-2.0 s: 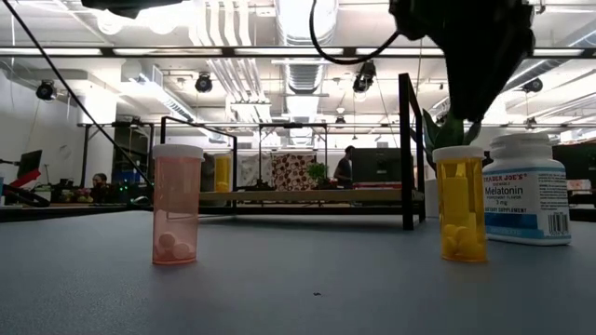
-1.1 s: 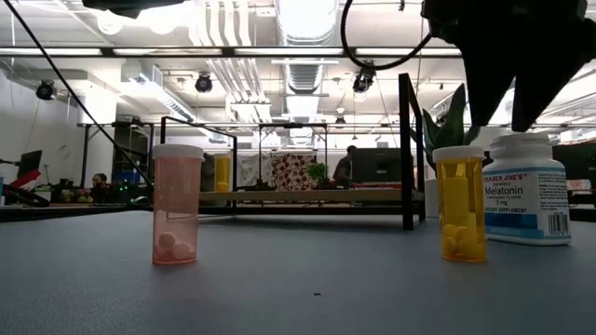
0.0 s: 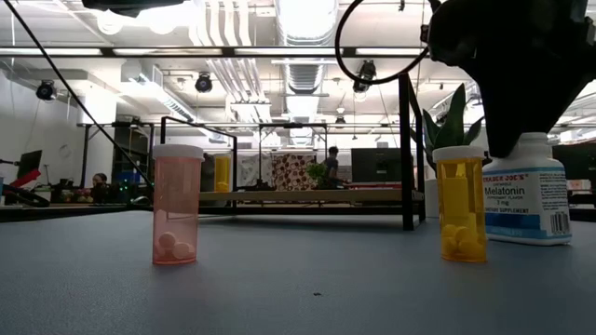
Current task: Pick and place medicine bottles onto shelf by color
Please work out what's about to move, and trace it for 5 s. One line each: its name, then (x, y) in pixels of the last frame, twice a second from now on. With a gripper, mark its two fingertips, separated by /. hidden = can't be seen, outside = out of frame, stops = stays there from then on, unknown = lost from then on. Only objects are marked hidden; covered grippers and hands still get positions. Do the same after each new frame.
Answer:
white melatonin bottle: (525, 190) (495, 74) (343, 2) (326, 52) (336, 107) (340, 125) (344, 142) (351, 153) (355, 156) stops
robot's right gripper: (494, 159)/(514, 161) (471, 41)/(475, 64) outside (320, 30)/(326, 42) (338, 105)/(341, 112) (343, 122)/(346, 128) (335, 124)/(338, 129) (346, 134)/(348, 138) (338, 122)/(341, 129) (359, 44)/(358, 57) (361, 17)/(360, 19)

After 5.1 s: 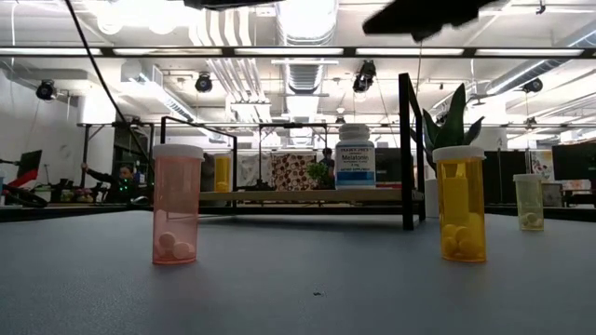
robot's left gripper: outside (292, 59)/(292, 59) (335, 122)/(335, 122) (339, 146)/(339, 146) (334, 132)/(334, 132) (334, 138)/(334, 138) (333, 140)/(333, 140) (334, 141)/(334, 141) (331, 130)/(331, 130) (343, 119)/(343, 119) (349, 138)/(349, 138)
robot's right gripper: (360, 30)/(360, 31) (399, 49)/(399, 49) (424, 44)/(424, 44) (425, 50)/(425, 50) (427, 54)/(427, 54) stops

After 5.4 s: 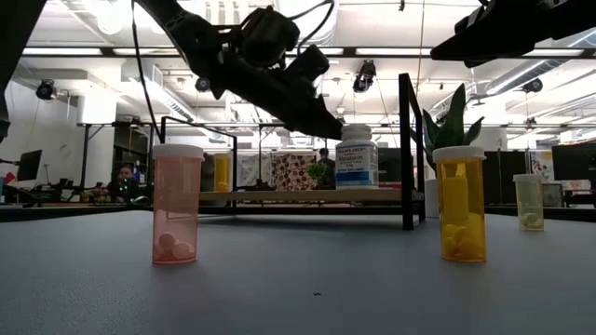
robot's left gripper: (349, 136)/(349, 136) (348, 138)/(348, 138) (349, 137)/(349, 137) (344, 124)/(344, 124) (353, 95)/(353, 95) (365, 138)/(365, 138) (364, 137)/(364, 137) (365, 136)/(365, 136) (366, 133)/(366, 133) (364, 135)/(364, 135) (359, 89)/(359, 89)

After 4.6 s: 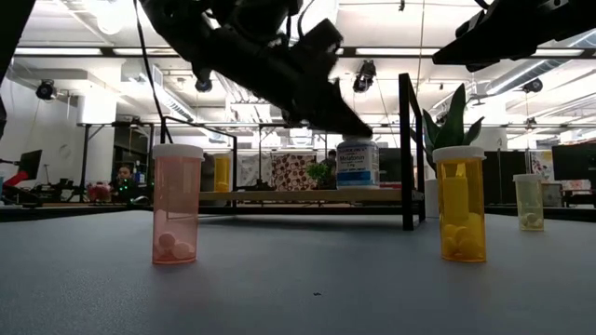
pink pill bottle: (176, 204) (176, 204) (176, 204) (176, 204) (176, 204) (176, 204) (176, 204) (176, 204) (176, 204) (177, 200) (208, 156)
robot's left gripper: (366, 130)/(366, 130) (356, 100)/(356, 100) (353, 120)/(353, 120) (348, 64)/(348, 64) (243, 30)/(243, 30) (174, 10)/(174, 10) (175, 88)/(162, 70) (203, 157)/(184, 136) (198, 174)/(180, 158) (192, 166)/(184, 157) (215, 126)/(210, 112)

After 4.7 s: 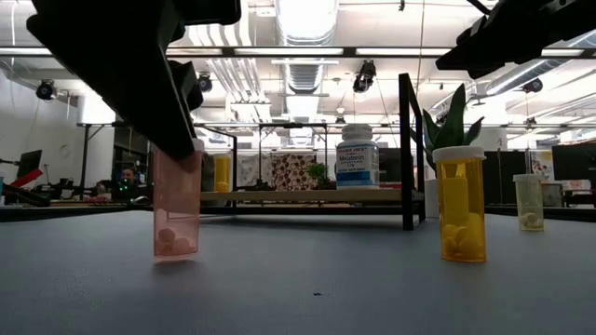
pink pill bottle: (177, 197) (228, 128) (289, 101) (272, 127) (255, 153) (248, 169) (244, 174) stops
robot's left gripper: (193, 163)/(185, 154) (237, 109)/(238, 97) (288, 89)/(291, 85) (249, 143)/(256, 142) (247, 151)/(254, 151) (246, 161)/(254, 160) (243, 163)/(251, 162) (242, 163)/(251, 162) (241, 158)/(255, 155) (243, 126)/(257, 120) (277, 75)/(287, 58)

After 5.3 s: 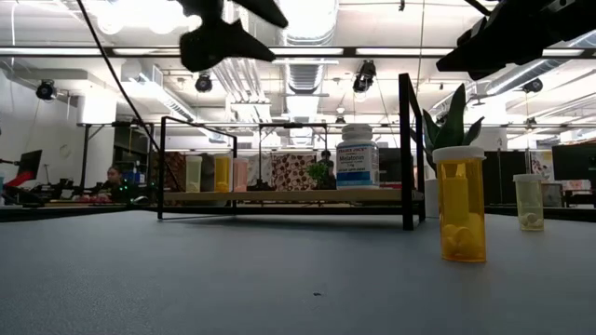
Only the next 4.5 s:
blue pill bottle: (0, 199) (0, 199) (0, 199) (0, 199) (1, 198) (12, 186) (153, 104) (227, 104) (260, 144) (257, 159)
robot's left gripper: (272, 56)/(282, 28) (260, 70)/(275, 42) (15, 115)/(20, 121) outside outside outside/(1, 181) (136, 103)/(144, 89) (266, 80)/(270, 73) (260, 134)/(264, 133) (254, 146)/(256, 147)

